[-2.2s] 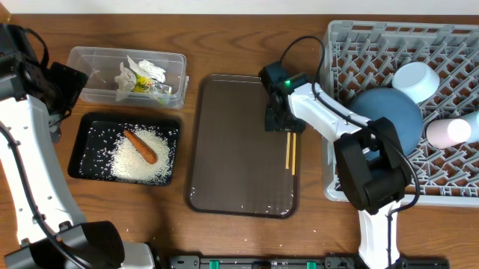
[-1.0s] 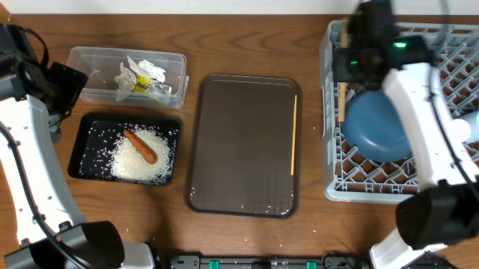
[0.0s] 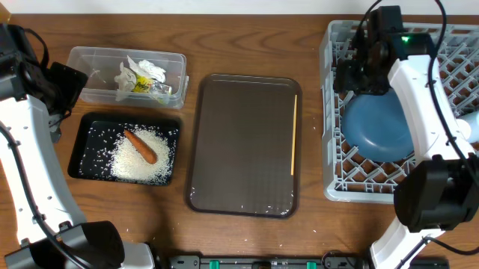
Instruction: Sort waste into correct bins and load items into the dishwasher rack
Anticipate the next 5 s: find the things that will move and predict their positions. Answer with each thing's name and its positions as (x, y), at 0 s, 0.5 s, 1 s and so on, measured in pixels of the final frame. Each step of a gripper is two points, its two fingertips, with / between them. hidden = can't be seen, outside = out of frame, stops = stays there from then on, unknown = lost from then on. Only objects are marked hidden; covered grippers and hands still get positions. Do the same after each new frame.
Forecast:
wooden chopstick: (294, 135) (294, 135) (294, 135) (294, 135) (294, 135) (285, 135) (287, 102) (319, 96) (344, 91) stops
robot's right gripper: (332, 87)/(357, 89) (280, 102)/(303, 101) (280, 124)/(297, 124) (281, 130)/(298, 130) (279, 130)/(296, 130) (284, 133)/(284, 133) (291, 92)/(291, 92) (360, 71)/(360, 71) (341, 85)/(364, 89) (354, 98)/(378, 103) (348, 145)/(388, 148)

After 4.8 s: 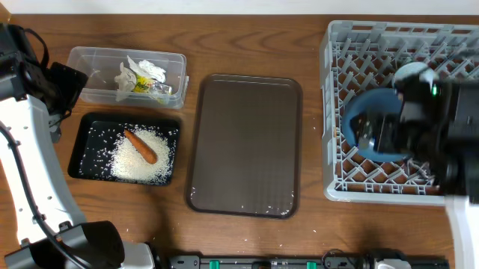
robot's left gripper: (57, 126)/(77, 87) (57, 126)/(77, 87) (57, 126)/(77, 87) (57, 126)/(77, 87) (57, 126)/(77, 87) (57, 126)/(77, 87) (57, 126)/(77, 87) (57, 126)/(77, 87) (62, 140)/(83, 101) (99, 134)/(127, 102) (127, 171)/(157, 152)
robot's right gripper: (350, 123)/(390, 126) (347, 161)/(388, 164) (338, 145)/(377, 139) (323, 154)/(360, 133) (332, 159)/(371, 145) (346, 155)/(389, 149) stops

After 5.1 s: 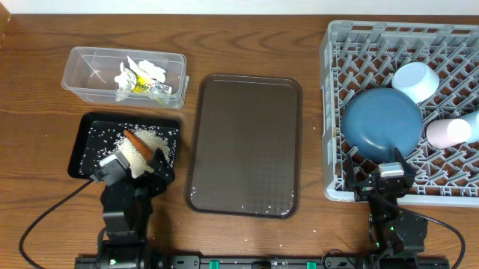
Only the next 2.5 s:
robot's left gripper: (130, 166)/(159, 149) (133, 157)/(163, 146) (125, 157)/(160, 149) stops

